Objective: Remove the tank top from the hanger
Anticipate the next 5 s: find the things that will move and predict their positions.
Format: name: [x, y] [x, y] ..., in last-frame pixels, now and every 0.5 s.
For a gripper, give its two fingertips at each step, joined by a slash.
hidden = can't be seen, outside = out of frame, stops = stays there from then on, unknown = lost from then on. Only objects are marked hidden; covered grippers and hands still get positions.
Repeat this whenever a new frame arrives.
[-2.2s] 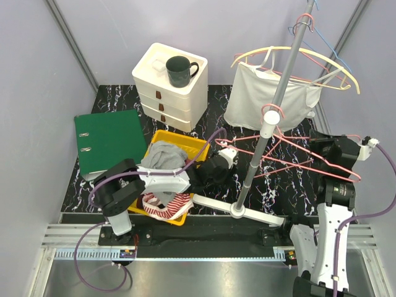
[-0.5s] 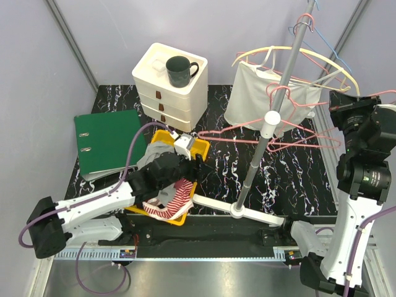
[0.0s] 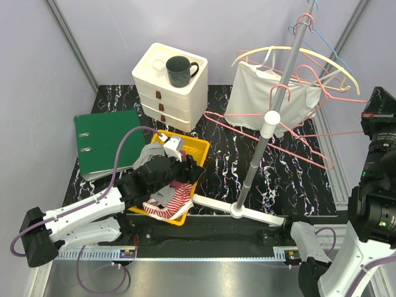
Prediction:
white tank top: [271, 97] [271, 97] [272, 97] [273, 98] [273, 98] [272, 98] [271, 98] [271, 98] [271, 98] [270, 97] [263, 91]
pale yellow hanger: [297, 64] [296, 64] [297, 64] [297, 64] [296, 64] [296, 65] [295, 65] [295, 66] [292, 64] [292, 64] [291, 59]
pink wire hanger: [332, 109] [322, 102] [319, 102] [316, 102] [305, 104] [291, 107] [277, 110] [255, 103] [284, 116] [258, 102] [266, 111]
robot's left gripper: [190, 164]/[203, 169] [191, 165]/[204, 169] [191, 165]/[204, 169] [191, 164]/[204, 169] [191, 164]/[204, 169] [190, 162]/[202, 167] [185, 161]/[197, 166] [182, 157]/[193, 163] [179, 156]/[191, 162] [184, 154]/[197, 160] [181, 152]/[194, 158]
robot's right gripper: [379, 89]/[379, 89] [365, 74]/[365, 74] [346, 81]/[346, 81] [367, 75]/[367, 75] [349, 69]/[349, 69] [338, 72]/[338, 72] [324, 97]/[325, 109] [310, 125]/[313, 141] [326, 51]/[327, 74] [323, 50]/[320, 66] [317, 58]/[315, 64]

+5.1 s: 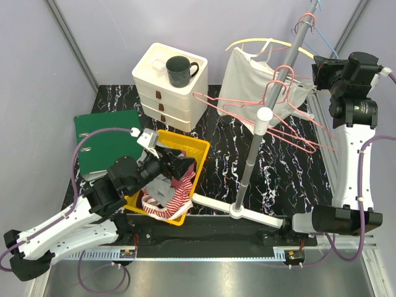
white tank top: [262, 90] [261, 98] [257, 104] [265, 101] [269, 100] [273, 109] [263, 114] [262, 119] [265, 130] [262, 129] [256, 127]
pale yellow hanger: [291, 58] [287, 62] [289, 61] [291, 62] [295, 64] [291, 64] [279, 69] [281, 84] [284, 90] [277, 84] [273, 81]
pink wire hanger: [267, 113] [257, 102] [278, 114] [265, 107] [274, 112] [268, 107] stops
robot's left gripper: [181, 151]/[194, 158] [177, 151]/[190, 158] [175, 151]/[188, 158] [175, 151]/[188, 158] [171, 152]/[185, 159] [171, 152]/[184, 159] [165, 152]/[179, 158] [160, 115]/[175, 122] [209, 65]/[219, 69] [226, 76]/[232, 77] [227, 86]/[234, 88]
robot's right gripper: [317, 58]/[316, 65] [321, 59]/[320, 60] [319, 54]/[319, 54] [322, 47]/[318, 59] [315, 44]/[314, 47] [315, 39]/[315, 39] [290, 37]/[290, 38] [292, 60]/[292, 60] [303, 69]/[303, 70] [292, 60]/[292, 60] [285, 58]/[285, 58]

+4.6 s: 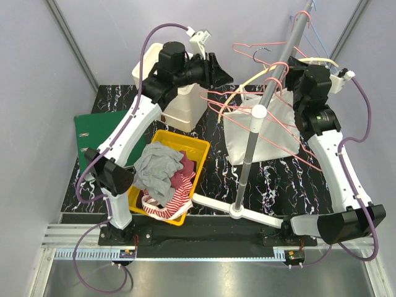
white tank top: [261, 129] [256, 127] [255, 127] [255, 127] [257, 129] [268, 131] [270, 133] [272, 137] [282, 148] [283, 150] [280, 152]
pale yellow hanger: [277, 83] [273, 81] [271, 81] [271, 82] [278, 86] [296, 91] [294, 90] [291, 91] [279, 91] [277, 90] [265, 96]
robot's left gripper: [227, 77]/[232, 78] [226, 85]/[234, 87] [222, 80]/[234, 82] [229, 86]/[236, 88] [233, 89]/[233, 89] [223, 101]/[223, 101] [222, 101]/[222, 101] [213, 109]/[219, 110] [207, 79]/[216, 84] [231, 98]/[236, 105] [228, 103]/[228, 104]
robot's right gripper: [290, 60]/[290, 60] [285, 57]/[285, 57] [284, 58]/[284, 58] [282, 58]/[282, 58] [287, 63]/[287, 63] [316, 71]/[316, 71] [310, 68]/[310, 69] [316, 73]/[316, 73] [303, 72]/[303, 73] [300, 72]/[300, 72] [316, 77]/[308, 91]

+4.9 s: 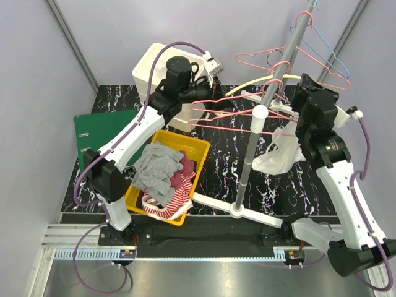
pale yellow hanger: [274, 92] [242, 108] [216, 113] [218, 95] [237, 84] [267, 84] [284, 81] [285, 86] [277, 88] [268, 87] [264, 86]
pink wire hanger: [265, 103] [266, 104] [267, 107] [269, 105] [269, 103] [272, 107] [283, 113] [289, 114] [290, 112] [290, 110] [284, 111]
robot's left gripper: [233, 103]/[233, 104] [219, 107]/[220, 108] [183, 114]/[184, 115] [186, 92]/[187, 93] [197, 86]/[197, 88] [217, 82]/[217, 84] [237, 81]/[237, 83] [239, 91]/[239, 93] [208, 69]/[219, 86] [158, 107]/[177, 108] [194, 155]/[208, 159]
robot's right gripper: [306, 76]/[302, 84] [341, 93]/[335, 110] [354, 104]/[358, 123] [366, 110]/[372, 127] [376, 110]/[385, 128] [374, 114]/[384, 131] [382, 124]/[391, 140] [379, 126]/[388, 142] [377, 130]/[386, 146] [373, 134]/[381, 150] [357, 138]/[366, 153]

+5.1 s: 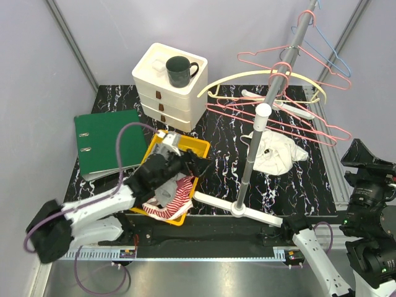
white tank top: [277, 153] [277, 153] [277, 153] [265, 157] [235, 169] [214, 179] [213, 180] [215, 181] [206, 184] [169, 152] [164, 169]
robot's left gripper: [197, 155]/[211, 160] [239, 147]/[251, 154] [249, 162]/[258, 165] [255, 160]/[255, 160] [226, 162]/[226, 162] [217, 163]/[219, 164] [213, 175]/[230, 183] [216, 182]/[218, 183] [208, 176]/[208, 176] [169, 136]/[169, 136] [166, 178]/[166, 178]
robot's right gripper: [357, 138]/[366, 154] [362, 143]/[372, 160] [358, 146]/[370, 163] [363, 153]/[374, 170] [374, 162]/[383, 178] [369, 160]/[377, 176] [364, 158]/[374, 175] [361, 157]/[371, 174] [360, 157]/[370, 174] [335, 172]/[345, 184] [320, 181]/[329, 193]

